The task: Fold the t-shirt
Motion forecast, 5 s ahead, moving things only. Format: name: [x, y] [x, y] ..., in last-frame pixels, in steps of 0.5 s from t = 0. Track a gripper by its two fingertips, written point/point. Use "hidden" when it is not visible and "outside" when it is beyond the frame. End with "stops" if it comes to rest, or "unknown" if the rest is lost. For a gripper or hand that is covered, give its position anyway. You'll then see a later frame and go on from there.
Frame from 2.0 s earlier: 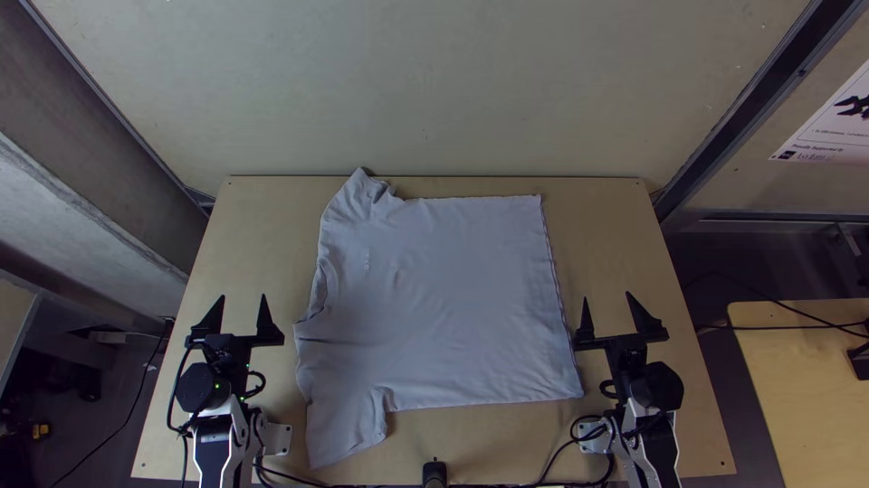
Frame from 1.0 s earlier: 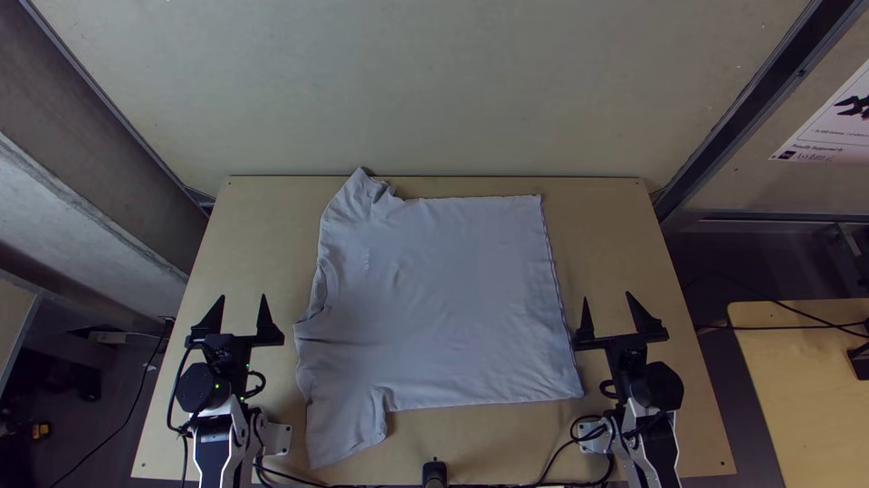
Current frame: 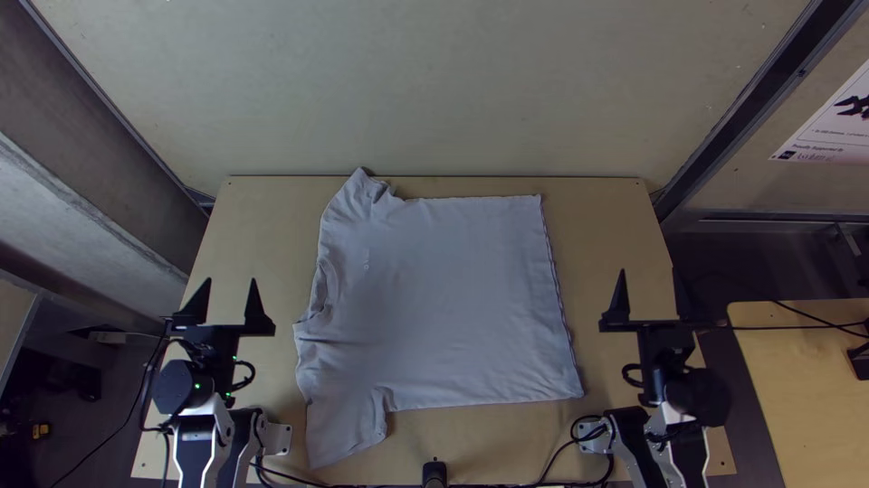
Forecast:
robot's left gripper: [213, 275]/[262, 277] [203, 203]/[255, 208] [245, 165]/[288, 167] [286, 164]/[322, 165] [305, 186]/[336, 188] [314, 193]/[344, 195] [318, 193]/[348, 195] [318, 195]/[348, 196] [321, 195]/[351, 197] [322, 195]/[352, 197] [326, 195]/[331, 196]
robot's right gripper: [619, 267]/[675, 265] [625, 199]/[684, 195] [599, 148]/[652, 144] [563, 144]/[606, 141] [547, 153]/[583, 154] [551, 162]/[585, 166] [545, 178]/[578, 183] [538, 186]/[570, 192] [527, 192]/[558, 197] [517, 191]/[547, 195] [516, 192]/[546, 195]

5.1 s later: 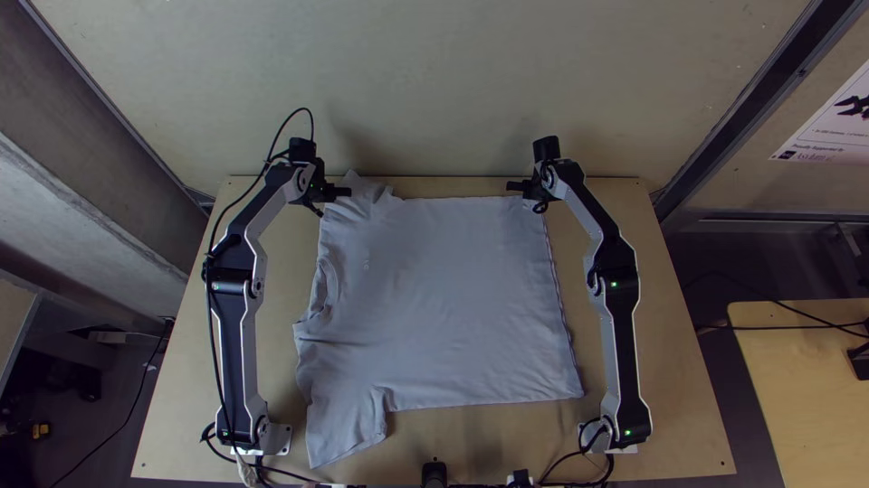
robot's left gripper: [327, 194]/[327, 194] [327, 172]/[332, 172] [316, 170]/[343, 171] [321, 177]/[321, 177] [295, 194]/[323, 194] [304, 222]/[304, 222] [298, 255]/[298, 255] [284, 277]/[319, 278] [283, 284]/[319, 286] [282, 325]/[319, 333] [282, 385]/[321, 383]
robot's right gripper: [517, 191]/[547, 195] [524, 178]/[554, 182] [526, 170]/[557, 175] [532, 176]/[564, 179] [540, 190]/[574, 193] [547, 212]/[582, 215] [550, 232]/[585, 235] [548, 253]/[582, 255] [579, 234]/[617, 241] [596, 256]/[639, 263] [582, 278]/[624, 282]

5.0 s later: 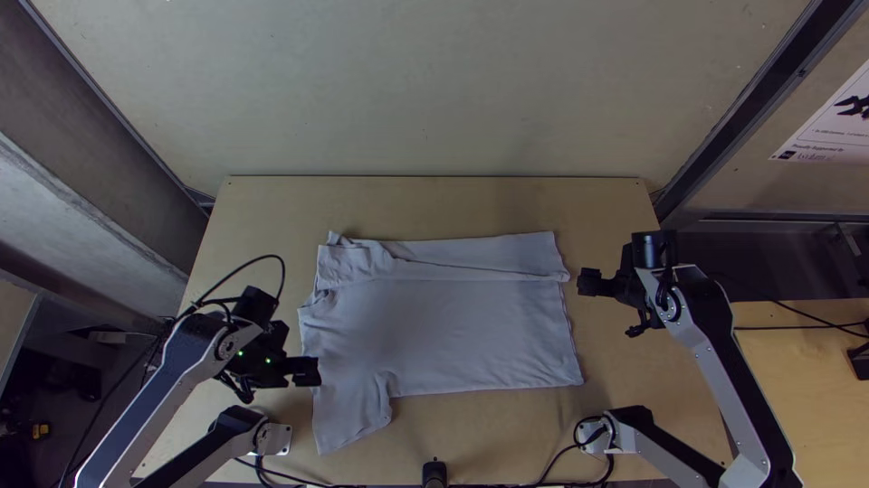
light gray t-shirt: [429, 324] [429, 324] [429, 324] [429, 324] [429, 323] [429, 322] [430, 319] [435, 306] [436, 291] [436, 282] [434, 276]
robot's left gripper: [282, 385]/[321, 383] [285, 408]/[323, 408] [295, 407]/[332, 413] [297, 404]/[334, 414] [298, 400]/[335, 409] [298, 398]/[335, 406] [294, 392]/[332, 397] [305, 345]/[305, 345] [294, 329]/[294, 329] [300, 290]/[300, 290] [305, 265]/[305, 265]
robot's right gripper: [582, 278]/[624, 282] [574, 283]/[616, 287] [570, 285]/[611, 289] [564, 306]/[604, 308] [561, 357]/[600, 352] [554, 379]/[592, 374] [545, 368]/[581, 364] [554, 350]/[591, 347] [556, 318]/[594, 316] [545, 283]/[581, 282] [538, 253]/[572, 253]

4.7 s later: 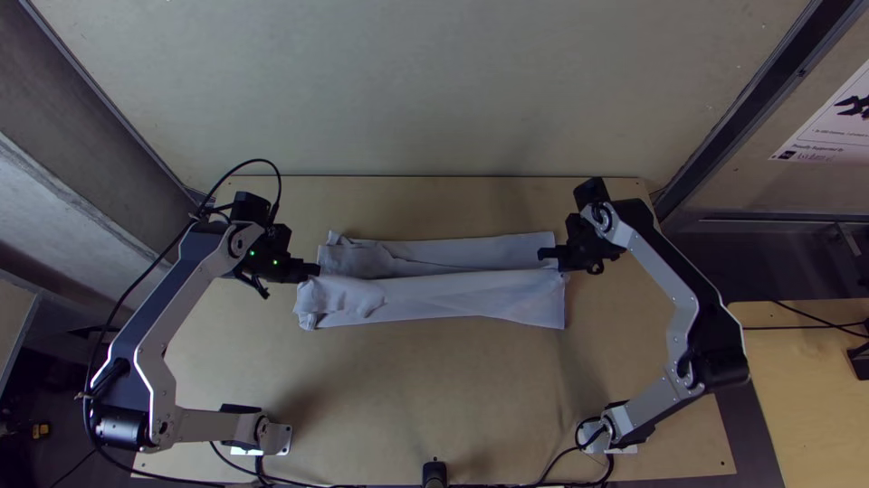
robot's left gripper: [303, 279]/[303, 279] [308, 256]/[308, 256] [296, 246]/[328, 248] [292, 246]/[318, 240] [288, 272]/[306, 261] [292, 282]/[303, 270] [297, 289]/[306, 275] [307, 286]/[314, 267] [328, 284]/[337, 266] [332, 280]/[350, 267] [348, 274]/[375, 271]
robot's right gripper: [541, 269]/[577, 269] [536, 247]/[569, 247] [535, 242]/[567, 242] [553, 234]/[587, 236] [567, 219]/[604, 222] [562, 227]/[600, 228] [558, 234]/[597, 232] [558, 239]/[597, 237] [559, 243]/[598, 240] [559, 254]/[598, 252] [561, 262]/[600, 259]

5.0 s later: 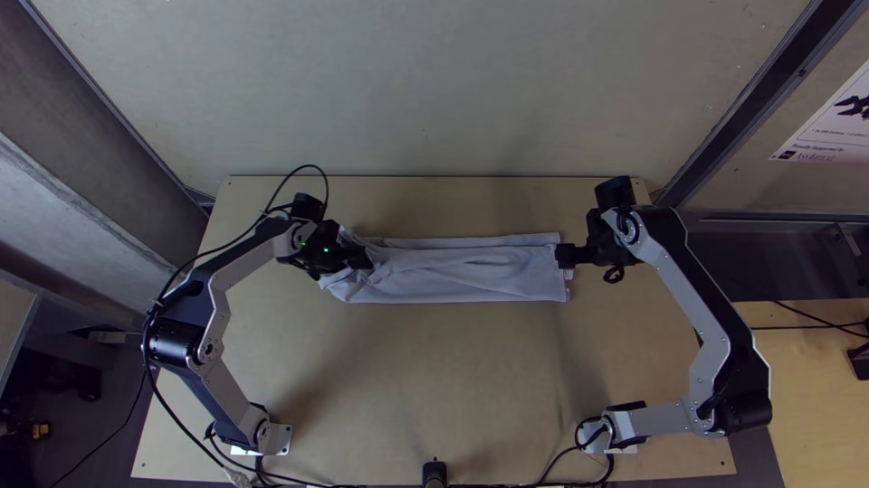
light gray t-shirt: [443, 268] [444, 268] [372, 274] [344, 274] [372, 271] [398, 277] stops
robot's left gripper: [348, 274]/[375, 271] [342, 272]/[372, 269] [262, 274]/[295, 271] [237, 245]/[276, 257] [304, 230]/[340, 252] [373, 247]/[403, 271] [452, 271]/[485, 282] [459, 266]/[492, 272] [398, 217]/[435, 227] [261, 168]/[311, 178] [155, 203]/[219, 206]
robot's right gripper: [561, 262]/[600, 259] [565, 267]/[604, 265] [566, 267]/[605, 265] [570, 267]/[610, 266] [581, 274]/[621, 275] [585, 280]/[625, 282] [580, 286]/[620, 287] [579, 287]/[618, 288] [616, 231]/[660, 234] [686, 164]/[748, 169] [717, 223]/[798, 224]

